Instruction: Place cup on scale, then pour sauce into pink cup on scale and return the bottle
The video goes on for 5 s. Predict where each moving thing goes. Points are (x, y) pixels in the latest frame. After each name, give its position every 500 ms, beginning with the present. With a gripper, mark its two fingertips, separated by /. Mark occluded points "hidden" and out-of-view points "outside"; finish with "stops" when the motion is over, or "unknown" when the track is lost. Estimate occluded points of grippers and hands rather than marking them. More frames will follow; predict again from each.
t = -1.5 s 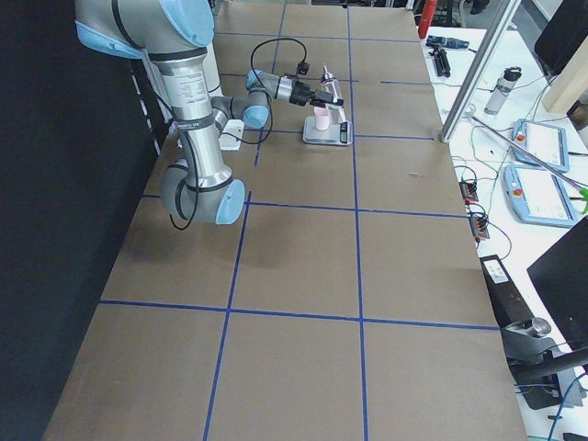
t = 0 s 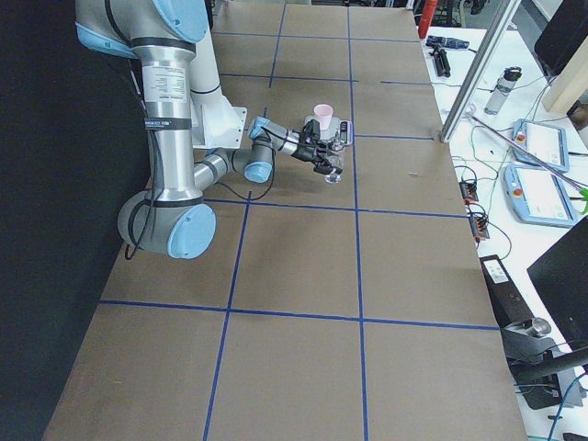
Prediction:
clear glass sauce bottle: (335, 161) (334, 174) (332, 188) (331, 190) (329, 190) (328, 190) (327, 190) (326, 191) stops
robot's right gripper: (340, 160)/(342, 172) (336, 186)/(337, 198) (336, 192)/(336, 204) (335, 191)/(336, 203) (333, 192)/(334, 204) (331, 191)/(333, 204) (330, 188)/(332, 204) (330, 186)/(331, 203) (327, 185)/(329, 202) (321, 184)/(323, 201) (311, 180)/(313, 197)

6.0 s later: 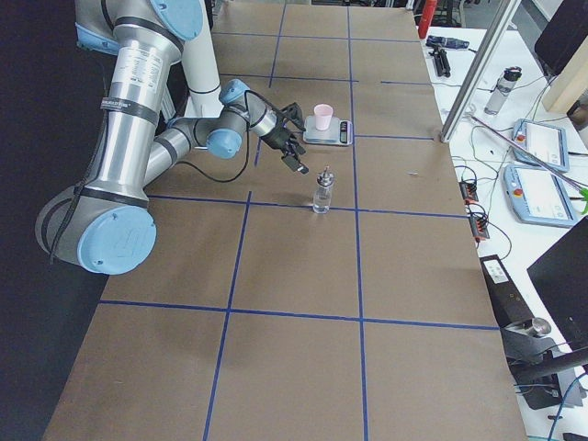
robot's right gripper: (304, 155)/(307, 173) (322, 171)/(329, 188) (341, 197)/(349, 218) (336, 228)/(342, 250) (333, 250)/(333, 277) (331, 254)/(326, 286) (323, 254)/(319, 285) (316, 272)/(315, 305) (312, 283)/(311, 316) (313, 289)/(313, 322) (317, 288)/(318, 322)

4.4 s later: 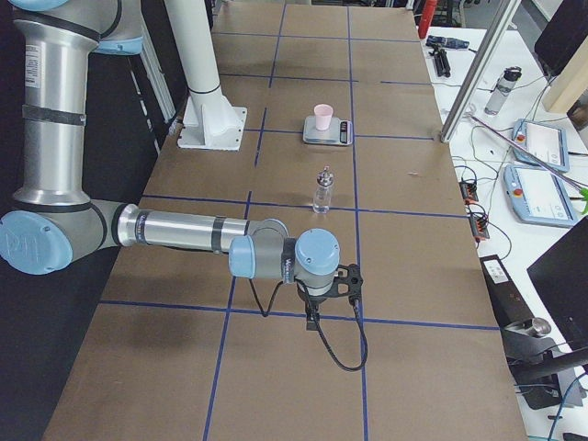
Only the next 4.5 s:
robot's right gripper: (312, 288)/(312, 321) (315, 289)/(316, 323) (322, 287)/(325, 320) (326, 285)/(330, 318) (327, 284)/(329, 317) (329, 283)/(327, 316) (328, 286)/(324, 319) stops

